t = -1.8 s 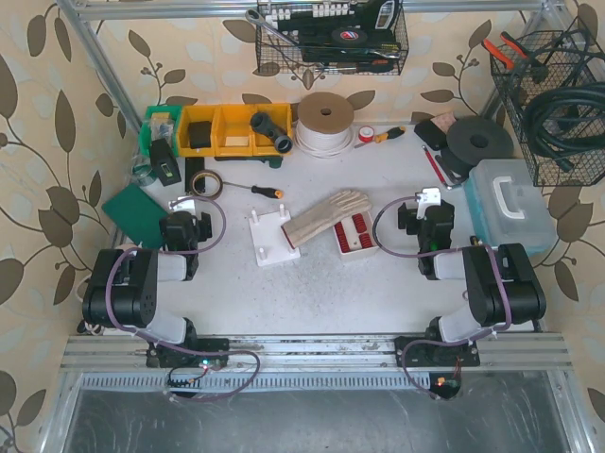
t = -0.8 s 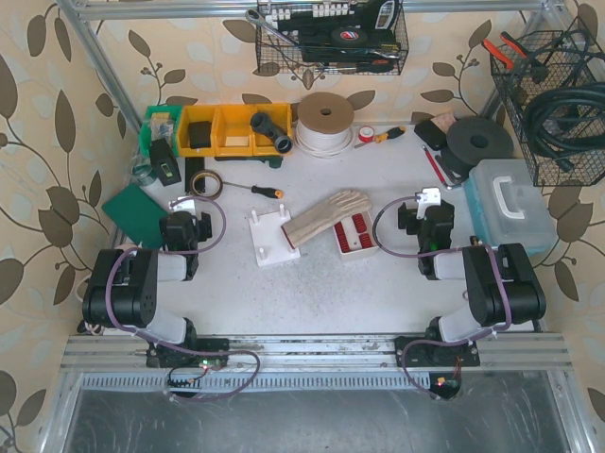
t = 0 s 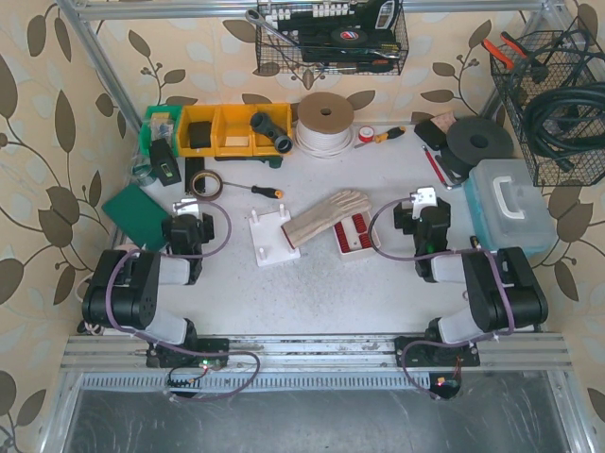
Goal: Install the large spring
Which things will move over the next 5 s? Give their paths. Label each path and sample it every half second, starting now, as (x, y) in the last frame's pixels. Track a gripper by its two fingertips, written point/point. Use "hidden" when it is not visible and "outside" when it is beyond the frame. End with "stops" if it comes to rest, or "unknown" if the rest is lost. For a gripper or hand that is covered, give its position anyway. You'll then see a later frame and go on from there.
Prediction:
beige work glove: (326, 216) (326, 216) (326, 216) (326, 216) (326, 216) (326, 215) (344, 178) (384, 153) (404, 153) (402, 157) (399, 161)
robot's left gripper: (172, 217)/(203, 215) (164, 184)/(198, 181) (177, 218)/(212, 210) (225, 245)/(254, 240) (229, 240)/(255, 234) (231, 239)/(258, 232) (232, 237)/(259, 230) (240, 218)/(269, 212) (242, 218)/(271, 213) (240, 217)/(269, 211) (238, 215)/(267, 209)
robot's right gripper: (401, 203)/(436, 200) (419, 164)/(459, 168) (355, 214)/(381, 220) (338, 218)/(366, 235) (327, 210)/(352, 227) (335, 214)/(340, 217) (341, 172)/(343, 173) (389, 140)/(390, 141) (415, 148)/(416, 149) (400, 148)/(419, 163) (354, 161)/(379, 169)

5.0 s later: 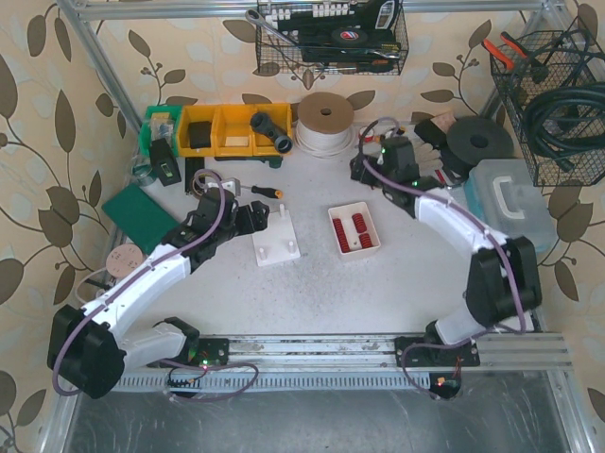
large red spring: (338, 227) (338, 227) (338, 227) (338, 227) (338, 227) (338, 227) (342, 228) (342, 228) (343, 228) (348, 222) (341, 204)
robot's left gripper: (238, 215)/(267, 209) (235, 220)/(264, 213) (232, 224)/(260, 215) (239, 227)/(266, 219) (241, 224)/(268, 217) (241, 224)/(268, 217) (241, 224)/(268, 217) (240, 222)/(267, 215) (238, 223)/(265, 216) (240, 223)/(267, 216) (265, 221)/(287, 213)
robot's right gripper: (353, 162)/(378, 170) (327, 207)/(353, 206) (334, 212)/(360, 213) (339, 218)/(357, 221) (335, 223)/(350, 225) (334, 225)/(349, 227) (338, 227)/(350, 229) (337, 226)/(348, 228) (338, 226)/(350, 228) (346, 225)/(352, 226) (334, 197)/(340, 199)

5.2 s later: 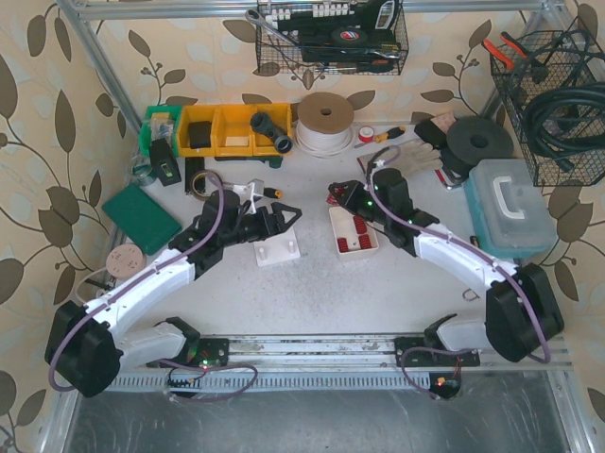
large red spring: (336, 195) (343, 196) (344, 200) (343, 202) (342, 203) (341, 203) (334, 206) (313, 214) hidden (257, 208) (245, 206)
robot's left gripper: (282, 220)/(300, 212) (317, 213)/(332, 207) (331, 211)/(347, 208) (332, 209)/(344, 207) (338, 206)/(347, 204) (340, 205)/(347, 204) (333, 210)/(341, 209) (297, 218)/(308, 219) (252, 216)/(264, 217) (247, 210)/(259, 213) (239, 202)/(251, 205)
robot's right gripper: (332, 188)/(337, 191) (349, 186)/(350, 192) (346, 193)/(346, 200) (347, 195)/(347, 202) (347, 194)/(346, 201) (348, 195)/(347, 201) (346, 187)/(344, 215) (339, 191)/(359, 212) (328, 208)/(357, 216) (336, 205)/(366, 214) (340, 207)/(369, 218)

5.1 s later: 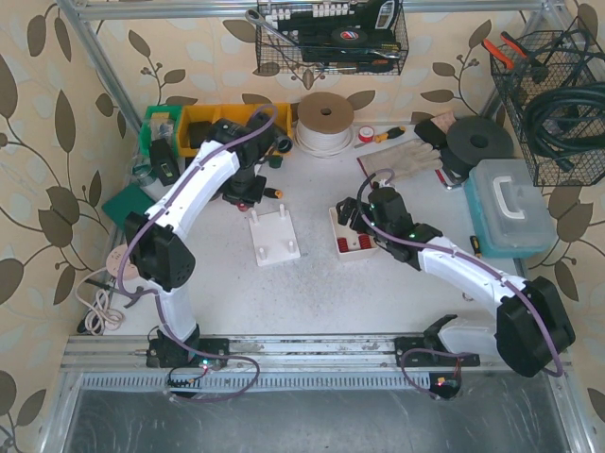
large red spring: (242, 206) (243, 204) (248, 203) (249, 205) (249, 207) (252, 208) (254, 211) (256, 215) stops
robot's left gripper: (237, 204)/(249, 207) (236, 202)/(248, 205) (247, 203)/(259, 206) (245, 205)/(256, 206) (245, 205)/(256, 207) (247, 208)/(258, 209) (250, 209)/(260, 210) (251, 215)/(262, 216) (253, 217)/(263, 218) (249, 217)/(268, 219) (244, 208)/(266, 210)

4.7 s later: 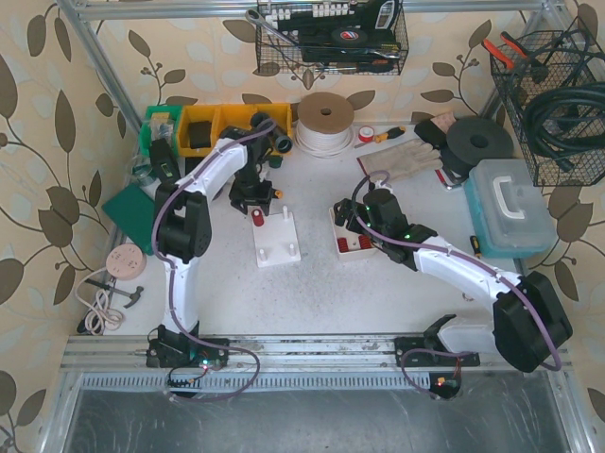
robot's left gripper: (248, 214)/(268, 215) (245, 205)/(267, 207) (259, 210)/(281, 211) (277, 218)/(295, 219) (292, 227)/(309, 228) (294, 224)/(310, 226) (292, 223)/(309, 225) (289, 226)/(307, 227) (271, 222)/(292, 224) (264, 216)/(286, 217) (264, 217)/(285, 217)
robot's right gripper: (336, 206)/(366, 216) (337, 205)/(366, 215) (338, 207)/(367, 217) (337, 209)/(367, 219) (334, 214)/(364, 222) (332, 215)/(361, 222) (331, 212)/(361, 219) (339, 217)/(366, 226) (342, 212)/(363, 216) (347, 221)/(367, 221) (347, 222)/(367, 220)

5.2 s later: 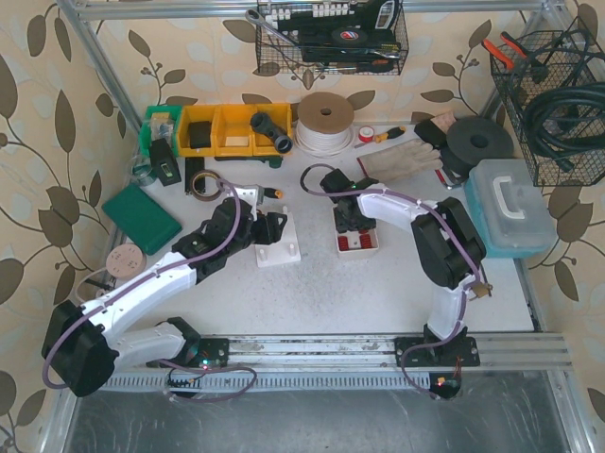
large red spring: (362, 225) hidden hidden (353, 225) (353, 223) (342, 209) (351, 203) (362, 206) stops
robot's left gripper: (264, 217)/(286, 218) (263, 217)/(285, 217) (263, 217)/(285, 217) (263, 218)/(285, 218) (265, 219)/(286, 219) (281, 218)/(297, 217) (317, 230)/(328, 228) (341, 218)/(352, 215) (346, 218)/(360, 216) stops
robot's right gripper: (347, 225)/(366, 223) (338, 228)/(357, 226) (341, 223)/(360, 223) (346, 220)/(360, 221) (351, 215)/(360, 216) (339, 194)/(346, 198) (349, 190)/(351, 196) (367, 194)/(366, 201) (366, 198)/(363, 205) stops

